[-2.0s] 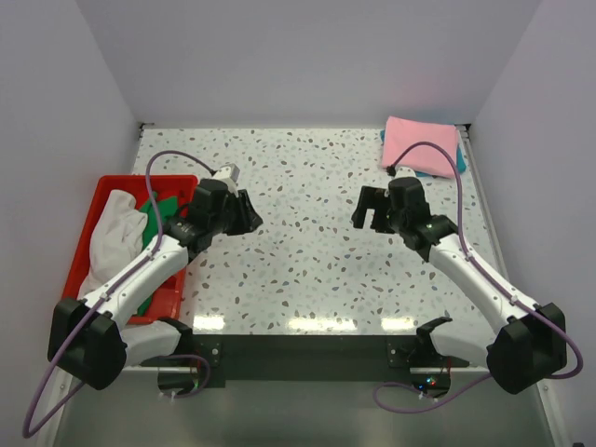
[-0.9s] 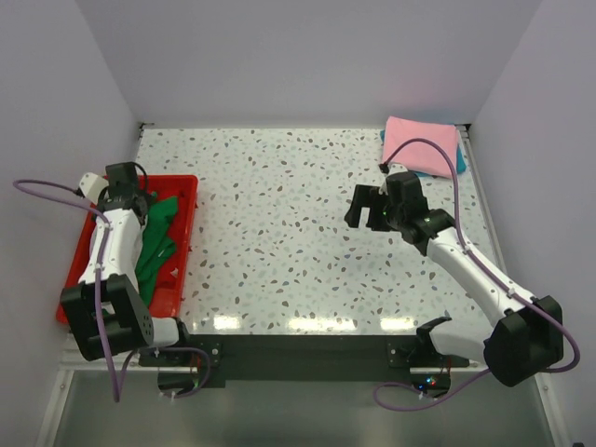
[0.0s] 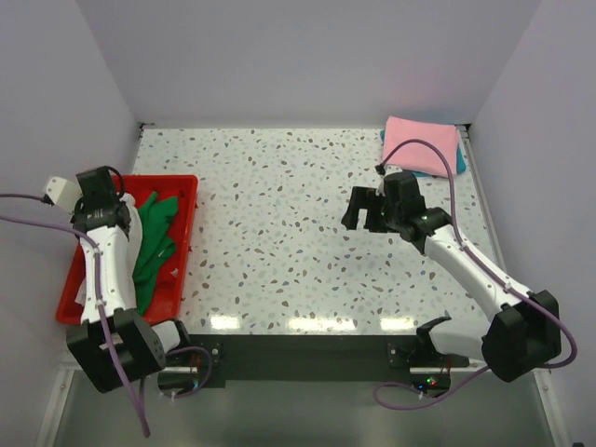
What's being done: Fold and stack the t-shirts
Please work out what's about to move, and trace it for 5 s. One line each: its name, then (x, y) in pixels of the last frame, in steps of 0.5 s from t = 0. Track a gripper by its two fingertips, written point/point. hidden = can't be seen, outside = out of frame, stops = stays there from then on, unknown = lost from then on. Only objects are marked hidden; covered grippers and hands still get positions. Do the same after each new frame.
white t-shirt: (112, 246) (176, 152) (273, 184) (298, 232) (300, 250) (300, 250) (300, 250) (300, 246) (300, 228) (310, 189) (308, 145)
robot's left gripper: (106, 217)/(106, 217) (147, 119)/(147, 119) (258, 119)/(260, 119) (251, 225)/(258, 223) (263, 273)/(278, 272) (268, 288)/(282, 290) (275, 287)/(281, 288) (272, 275)/(272, 275) (241, 208)/(241, 208) (221, 132)/(221, 132) (220, 80)/(220, 80)
robot's right gripper: (343, 220)/(372, 222) (342, 211)/(371, 213) (348, 199)/(378, 201) (339, 244)/(368, 245) (329, 277)/(352, 271) (328, 282)/(351, 273) (332, 286)/(353, 277) (341, 287)/(344, 286) (355, 213)/(355, 213) (385, 134)/(385, 134) (384, 59)/(384, 59)

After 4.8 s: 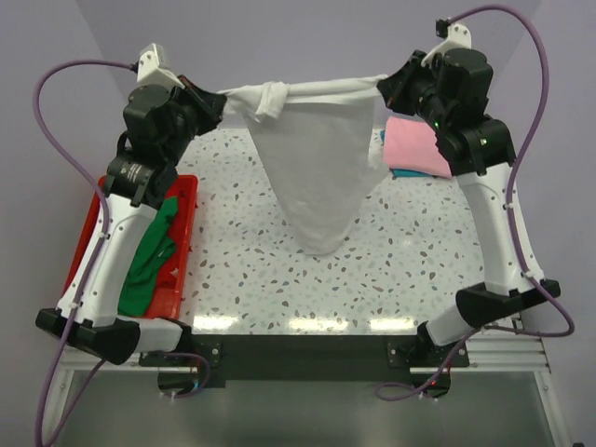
white t-shirt: (315, 154) (294, 129) (283, 218) (285, 227) (287, 233) (287, 233) (287, 233) (287, 233) (297, 227) (323, 218) (352, 214)
robot's left gripper: (221, 96)/(221, 96) (211, 97)/(211, 97) (200, 230)/(208, 221) (228, 220)/(239, 214) (298, 249)/(311, 250) (329, 274)/(344, 281) (332, 282)/(346, 291) (336, 287)/(340, 289) (324, 278)/(324, 278) (307, 263)/(310, 265) (300, 265)/(316, 270)
robot's right gripper: (385, 82)/(385, 82) (380, 101)/(380, 101) (318, 287)/(322, 286) (330, 226)/(353, 227) (361, 188)/(379, 192) (361, 165)/(376, 169) (367, 174)/(380, 176) (371, 178)/(376, 179) (379, 177)/(379, 177) (429, 154)/(429, 154) (439, 153)/(439, 153)

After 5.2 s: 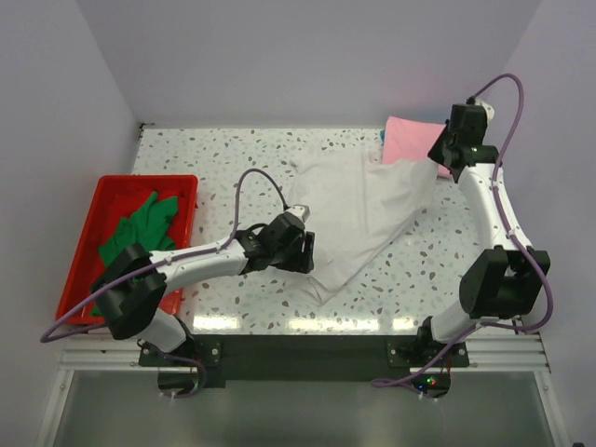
white t-shirt: (352, 214) (352, 214) (349, 209) (331, 192) (328, 186) (328, 186) (328, 186) (328, 186) (328, 186) (328, 185) (335, 181)
robot's left gripper: (293, 262)/(312, 265) (299, 240)/(316, 242) (289, 226)/(289, 226) (246, 160)/(246, 160) (241, 198)/(252, 194) (258, 227)/(269, 223) (264, 226)/(275, 222) (264, 231)/(277, 226) (267, 235)/(277, 231) (268, 226)/(268, 226) (226, 193)/(226, 193)
robot's right gripper: (438, 153)/(438, 153) (434, 161)/(434, 161) (435, 166)/(435, 166) (439, 179)/(439, 179) (428, 191)/(428, 191) (426, 188)/(426, 188) (426, 188)/(426, 188) (425, 190)/(425, 190) (425, 188)/(425, 188) (425, 189)/(425, 189) (452, 171)/(452, 171)

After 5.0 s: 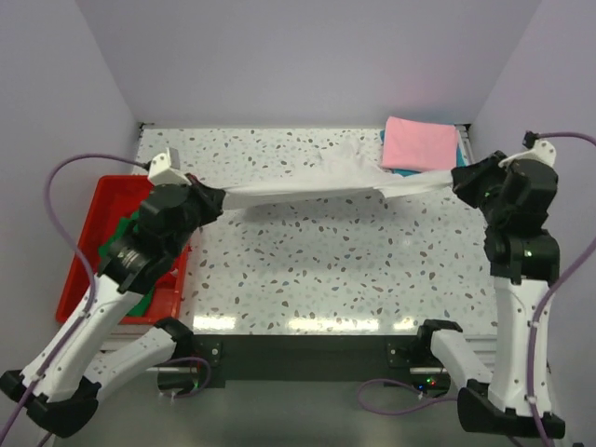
white t-shirt: (335, 181) (333, 216) (326, 161) (328, 104) (317, 191) (315, 206) stops
robot's left gripper: (222, 191)/(222, 191) (205, 135)/(205, 135) (231, 60)/(231, 60) (215, 82)/(215, 82) (232, 245)/(232, 245) (215, 260)/(226, 252) (211, 274)/(218, 269) (215, 278)/(222, 273) (220, 276)/(222, 274) (216, 274)/(216, 274) (221, 250)/(221, 250)
robot's right gripper: (457, 168)/(457, 168) (487, 108)/(487, 108) (439, 51)/(439, 51) (451, 81)/(451, 81) (407, 239)/(407, 239) (402, 268)/(402, 268) (407, 265)/(407, 265) (408, 265)/(408, 265) (408, 266)/(408, 266) (409, 265)/(409, 265) (408, 238)/(408, 238)

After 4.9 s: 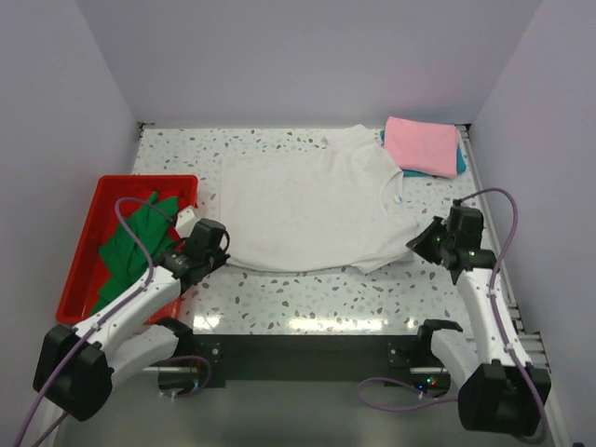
white t-shirt: (315, 205) (317, 196) (317, 193) stops
robot's left gripper: (220, 255)/(220, 255) (217, 228)/(217, 228) (223, 214)/(223, 214) (221, 210)/(221, 210) (216, 212)/(219, 211) (210, 208)/(221, 199) (233, 223)/(233, 223) (225, 215)/(227, 213) (219, 215)/(235, 203) (206, 214)/(223, 199) (206, 242)/(221, 229)
robot's right gripper: (409, 244)/(409, 244) (403, 200)/(403, 200) (400, 188)/(400, 188) (399, 183)/(399, 183) (389, 181)/(392, 182) (381, 182)/(392, 188) (363, 207)/(364, 207) (356, 193)/(357, 193) (345, 185)/(347, 185) (358, 174)/(369, 179) (391, 218)/(408, 228)

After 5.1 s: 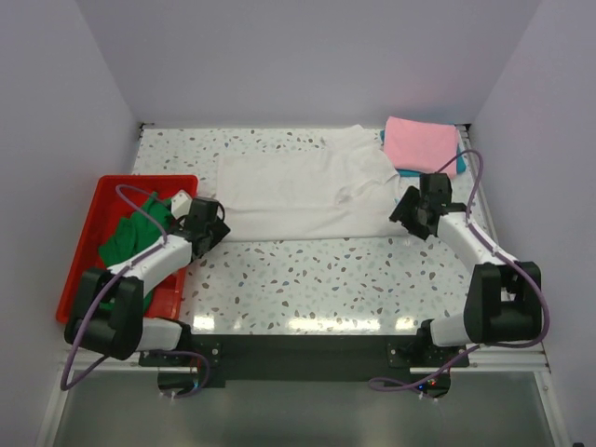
white t-shirt: (313, 192) (313, 192) (313, 199) (314, 217) (315, 234) stops
robot's left gripper: (207, 242)/(221, 230) (212, 237)/(221, 230) (217, 234)/(217, 234) (208, 248)/(208, 248) (200, 255)/(217, 241) (230, 175)/(240, 171) (229, 180)/(239, 176) (226, 185)/(236, 182) (223, 187)/(234, 183) (229, 185)/(230, 185) (227, 181)/(227, 181)
robot's right gripper: (392, 219)/(409, 230) (393, 225)/(409, 236) (402, 231)/(402, 231) (417, 249)/(417, 249) (408, 251)/(426, 266) (402, 171)/(413, 176) (372, 162)/(383, 165) (370, 170)/(380, 173) (368, 166)/(379, 168) (371, 168)/(371, 168) (372, 157)/(372, 157)

